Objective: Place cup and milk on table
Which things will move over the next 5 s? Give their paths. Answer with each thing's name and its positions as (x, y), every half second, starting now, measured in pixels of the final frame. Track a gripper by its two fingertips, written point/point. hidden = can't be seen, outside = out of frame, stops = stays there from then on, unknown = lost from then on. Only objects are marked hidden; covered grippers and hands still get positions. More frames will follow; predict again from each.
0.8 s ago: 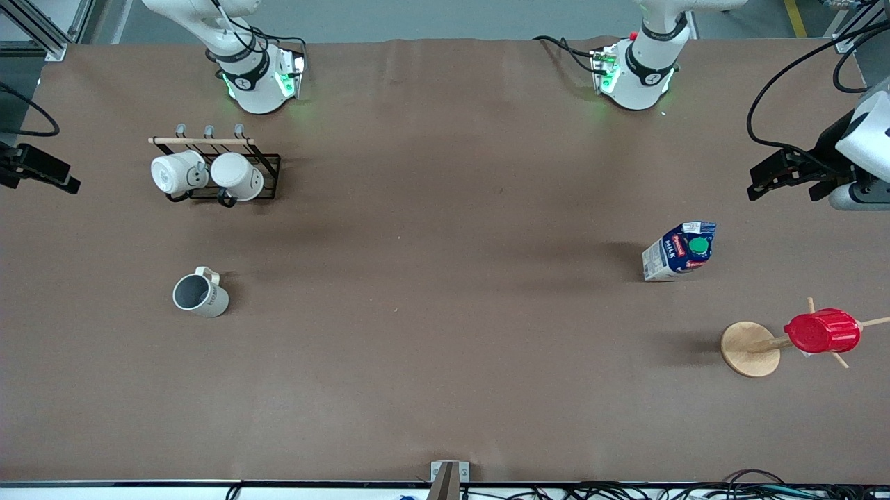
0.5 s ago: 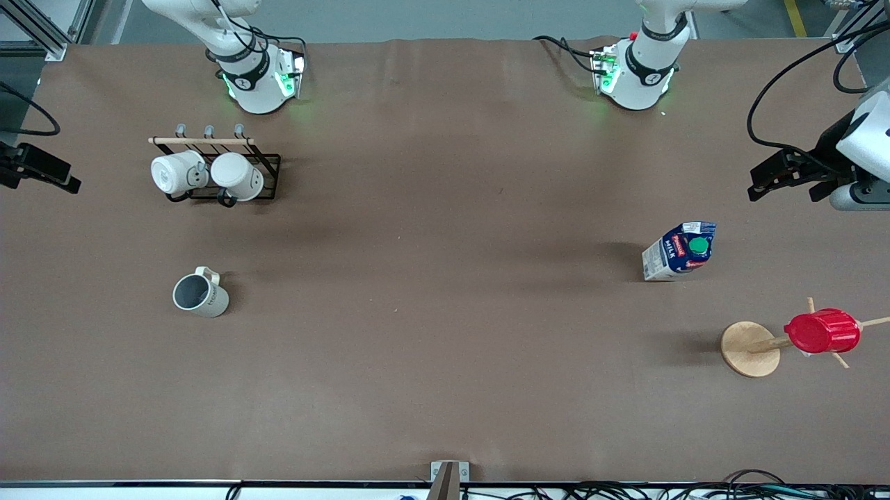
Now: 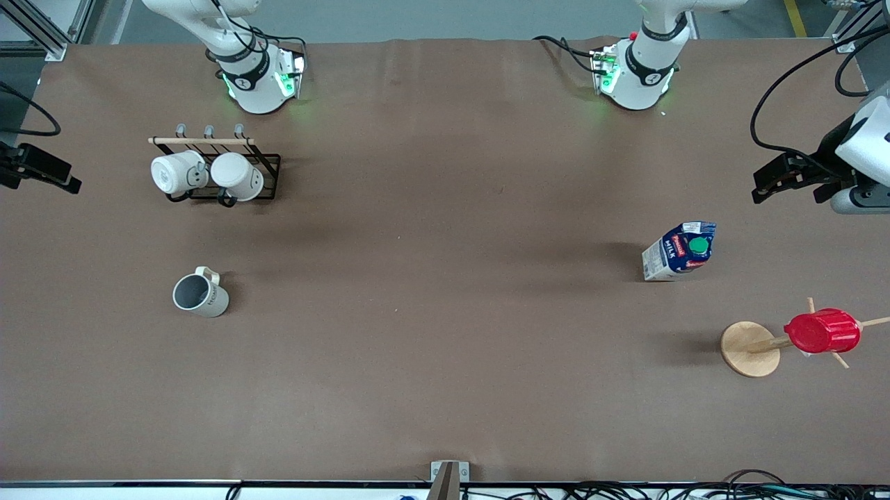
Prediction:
grey mug: (200, 293) (200, 293) (200, 293) (200, 293) (200, 293) (218, 292) (272, 288) (378, 272) (437, 252) (453, 251) (460, 250)
blue and white milk carton: (679, 251) (679, 251) (679, 251) (679, 251) (679, 251) (679, 251) (680, 253) (677, 257) (633, 260) (557, 257) (516, 253)
robot's left gripper: (756, 199)/(813, 199) (735, 219)/(788, 218) (698, 243)/(744, 243) (682, 254)/(724, 253) (679, 255)/(720, 254) (676, 251)/(716, 250) (684, 254)/(708, 253) (702, 255)/(714, 254) (649, 263)/(662, 263) (568, 260)/(581, 261) (522, 245)/(533, 245)
robot's right gripper: (22, 183)/(76, 187) (81, 246)/(128, 249) (143, 286)/(183, 286) (157, 295)/(195, 295) (167, 297)/(196, 296) (185, 298)/(186, 298) (243, 297)/(245, 297) (367, 274)/(369, 274) (427, 253)/(428, 253) (441, 251)/(444, 251) (427, 253)/(455, 256)

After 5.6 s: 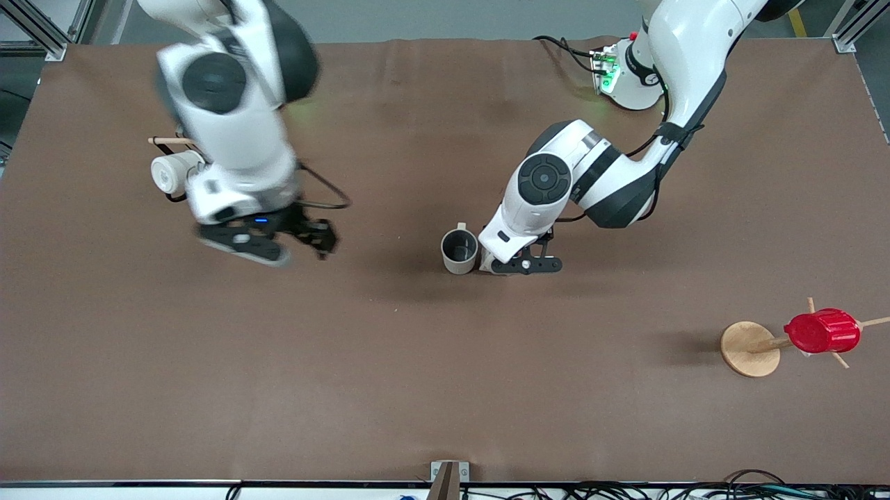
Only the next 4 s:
robot's left gripper: (507, 243)/(518, 242) (505, 243)/(516, 243) (497, 244)/(527, 243) (488, 250)/(531, 249) (558, 262)/(605, 258) (698, 233)/(748, 233) (766, 204)/(821, 204) (765, 199)/(823, 202) (757, 190)/(816, 193)
robot's right gripper: (277, 240)/(324, 255) (94, 221)/(148, 234) (8, 168)/(67, 179) (14, 172)/(70, 182) stops

